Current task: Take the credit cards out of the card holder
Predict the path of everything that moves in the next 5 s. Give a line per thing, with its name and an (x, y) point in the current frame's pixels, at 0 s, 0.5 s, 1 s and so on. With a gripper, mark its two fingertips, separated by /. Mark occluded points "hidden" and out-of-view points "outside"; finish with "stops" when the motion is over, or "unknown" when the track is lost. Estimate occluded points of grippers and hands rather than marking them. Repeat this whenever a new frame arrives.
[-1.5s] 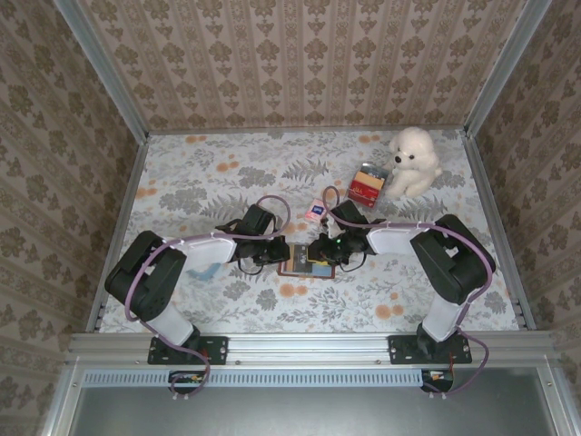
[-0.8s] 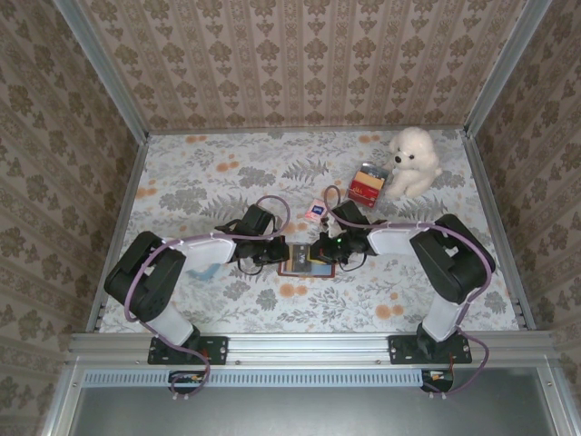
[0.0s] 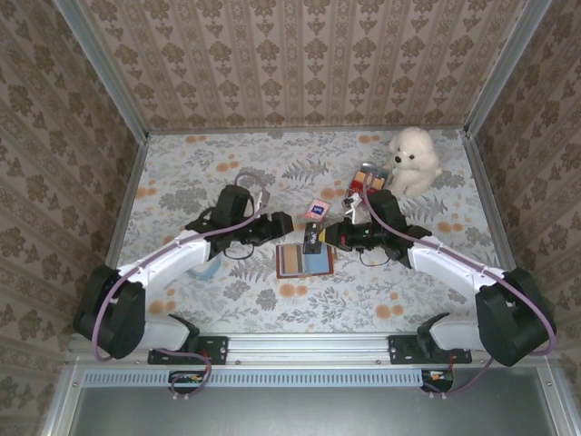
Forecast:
black card: (312, 238) (310, 226) (307, 215) (315, 197) (338, 171) (357, 152) (363, 160) (370, 168) (373, 173) stops
robot's left gripper: (279, 234)/(294, 228) (297, 215)/(301, 210) (301, 206)/(301, 206) (300, 201)/(300, 201) (261, 220)/(279, 207) (237, 223)/(261, 210) (237, 225)/(261, 212) (241, 228)/(264, 214) stops
robot's right gripper: (320, 238)/(321, 238) (316, 224)/(316, 224) (313, 213)/(314, 214) (309, 204)/(310, 204) (342, 170)/(343, 170) (360, 149)/(361, 148) (369, 164)/(369, 164) (374, 164)/(375, 164) (375, 172)/(375, 171) (371, 180)/(371, 179) (373, 177)/(375, 175)

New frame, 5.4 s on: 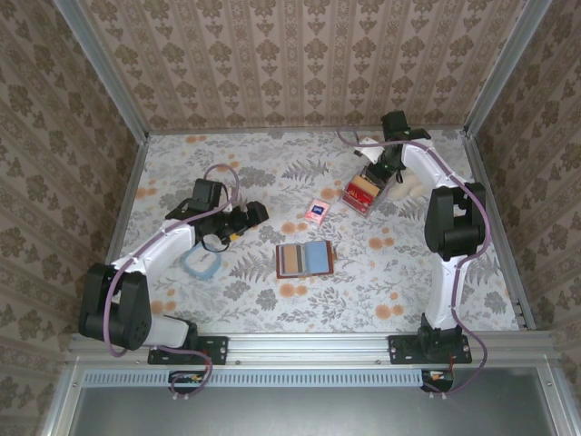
brown card holder: (305, 259) (305, 259) (305, 259) (305, 259) (305, 259) (303, 259) (302, 258) (300, 257) (285, 260) (271, 264) (266, 266)
gold card: (291, 259) (291, 259) (291, 259) (291, 259) (291, 259) (290, 257) (289, 256) (288, 255) (277, 257) (267, 261) (270, 264)
robot's left gripper: (243, 232)/(266, 218) (242, 230)/(265, 216) (249, 239)/(274, 228) (262, 254)/(283, 244) (268, 254)/(282, 246) (277, 259)/(284, 254) (280, 263)/(287, 258) (284, 260)/(287, 258) (274, 258)/(274, 258) (256, 264)/(257, 263) (267, 261)/(278, 259)
robot's right gripper: (372, 177)/(376, 172) (365, 156)/(374, 148) (339, 180)/(355, 177) (305, 250)/(319, 251) (301, 263)/(315, 263) (302, 263)/(314, 262) (300, 261)/(311, 260) (298, 261)/(309, 260) (308, 246)/(327, 246) (328, 223)/(361, 229) (338, 208)/(370, 215)

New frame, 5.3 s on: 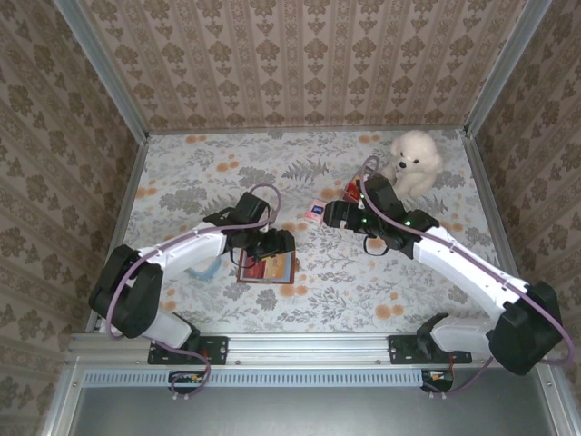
gold card: (275, 265) (275, 265) (275, 265) (274, 263) (274, 261) (274, 261) (274, 261) (273, 261) (271, 260) (264, 259) (253, 228)
robot's left gripper: (274, 254)/(292, 249) (252, 253)/(269, 242) (240, 259)/(254, 247) (248, 257)/(256, 250) (262, 263)/(266, 260) (264, 266)/(268, 263) (265, 266)/(269, 264) (267, 267)/(269, 265) (266, 265)/(266, 265) (256, 264)/(256, 264) (247, 234)/(247, 234)
robot's right gripper: (329, 213)/(358, 218) (293, 236)/(313, 237) (272, 270)/(284, 271) (275, 272)/(285, 272) (277, 268)/(287, 269) (277, 268)/(287, 269) (278, 269)/(287, 270) (278, 269)/(287, 270) (279, 269)/(288, 270) (279, 268)/(288, 269) (268, 242)/(285, 244)

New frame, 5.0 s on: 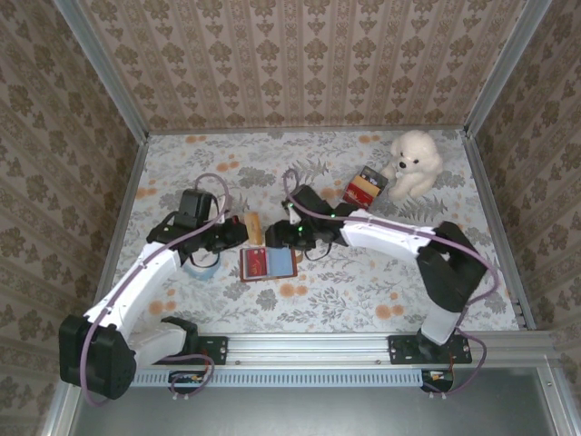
gold card: (253, 228) (271, 191) (281, 175) (296, 173) (333, 167) (370, 160) (366, 176) (365, 184) stops
robot's left gripper: (247, 235)/(247, 235) (267, 200)/(267, 200) (277, 185)/(277, 185) (266, 196)/(278, 185) (228, 236)/(257, 224) (223, 235)/(253, 226) (224, 236)/(254, 227) (226, 237)/(256, 228) (227, 238)/(257, 228) stops
robot's right gripper: (268, 243)/(285, 245) (294, 188)/(304, 198) (289, 179)/(291, 186) (304, 178)/(304, 179) (372, 168)/(373, 168) (378, 166)/(378, 166) (372, 180)/(373, 180) (373, 186)/(374, 185) (372, 187)/(376, 182) (372, 179)/(378, 172) (371, 180)/(383, 175)

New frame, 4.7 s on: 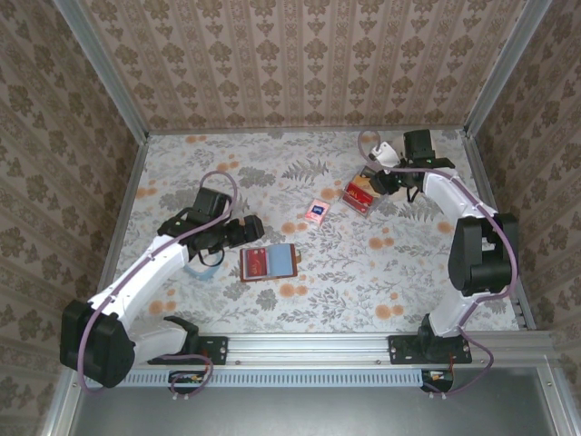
robot's left gripper: (229, 241)/(258, 231) (229, 241)/(258, 231) (227, 241)/(256, 230) (228, 241)/(256, 230) (228, 241)/(257, 230) (228, 241)/(256, 230) (228, 241)/(257, 230) (229, 244)/(257, 232) (229, 262)/(254, 249) (242, 267)/(259, 260) (255, 269)/(269, 264)
robot's right gripper: (372, 182)/(379, 176) (371, 173)/(384, 170) (374, 182)/(386, 180) (374, 182)/(379, 181) (376, 184)/(377, 184) (374, 185)/(374, 184) (370, 186)/(375, 181) (360, 170)/(374, 166) (322, 218)/(337, 221) (290, 255)/(313, 256) (304, 252)/(327, 253)

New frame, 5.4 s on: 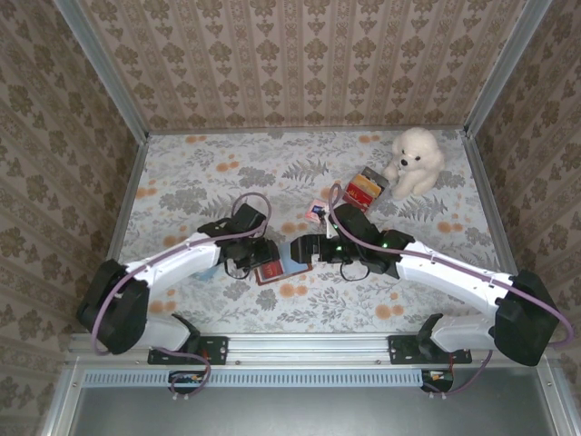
robot's left gripper: (260, 263)/(274, 258) (242, 264)/(251, 258) (248, 260)/(253, 256) (256, 261)/(258, 259) (258, 261)/(258, 260) (258, 261)/(258, 261) (258, 261)/(258, 261) (259, 261)/(259, 261) (255, 262)/(261, 258) (261, 258)/(262, 257) (267, 260)/(267, 260)
robot's right gripper: (293, 251)/(320, 250) (264, 252)/(282, 251) (270, 250)/(279, 250) (277, 252)/(282, 252) (278, 256)/(282, 256) (276, 256)/(280, 256) (276, 259)/(280, 259) (277, 259)/(279, 259) (281, 257)/(282, 257) (286, 257)/(287, 257) (289, 254)/(290, 254)

